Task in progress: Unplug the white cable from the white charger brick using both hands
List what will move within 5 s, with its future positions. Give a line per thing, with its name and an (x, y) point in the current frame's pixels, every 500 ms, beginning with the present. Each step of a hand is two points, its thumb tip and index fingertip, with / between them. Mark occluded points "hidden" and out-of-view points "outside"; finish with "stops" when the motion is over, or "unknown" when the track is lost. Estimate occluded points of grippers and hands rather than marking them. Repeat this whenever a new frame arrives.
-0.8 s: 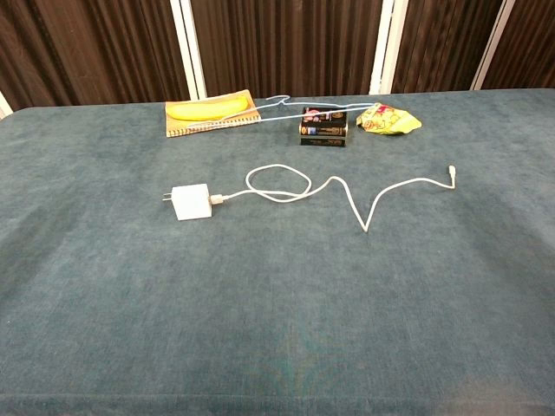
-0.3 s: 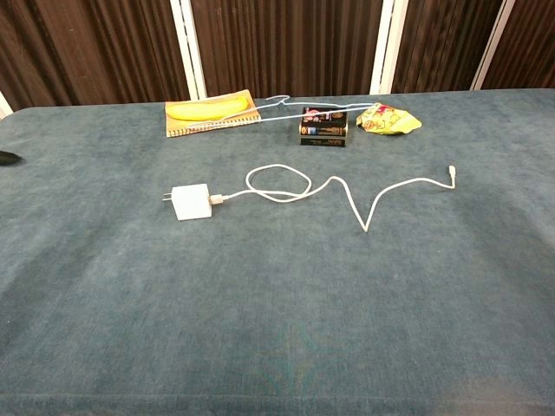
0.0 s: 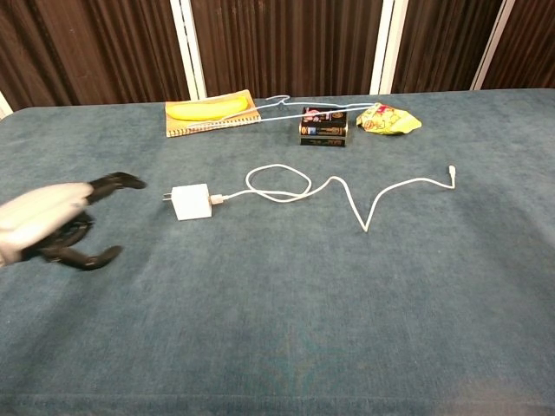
white charger brick: (191, 201) (191, 201) (191, 201) (196, 196) (209, 202) (200, 196) (187, 188) stops
white USB cable: (328, 187) (328, 187) (328, 187) (330, 186) (335, 194) (326, 200) (321, 200) stops
left robot hand: (122, 249)/(146, 185) (167, 229)/(183, 185) (191, 217)/(200, 186) (199, 208)/(202, 180) (211, 215)/(213, 184) (202, 211)/(206, 176) (188, 205)/(193, 169) (187, 203)/(193, 167) (192, 204)/(196, 167) stops
right robot hand: outside outside outside outside (553, 191)/(519, 128) (358, 216)/(344, 166) (250, 200)/(253, 168) (238, 192)/(243, 170) (219, 189)/(226, 173) stops

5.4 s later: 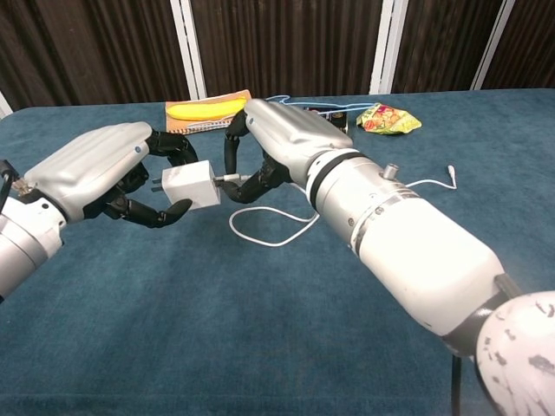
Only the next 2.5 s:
white charger brick: (191, 185) (182, 189) (163, 205) (162, 217) stops
white USB cable: (320, 203) (335, 205) (361, 206) (372, 197) (352, 215) (346, 220)
left robot hand: (192, 201)/(197, 165) (183, 204)/(188, 171) (164, 218)/(170, 189) (163, 228)/(178, 191) (107, 196)/(134, 129) outside
right robot hand: (220, 184)/(231, 175) (272, 180)/(281, 173) (347, 192)/(347, 182) (376, 196)/(358, 156) (487, 183)/(450, 84) outside

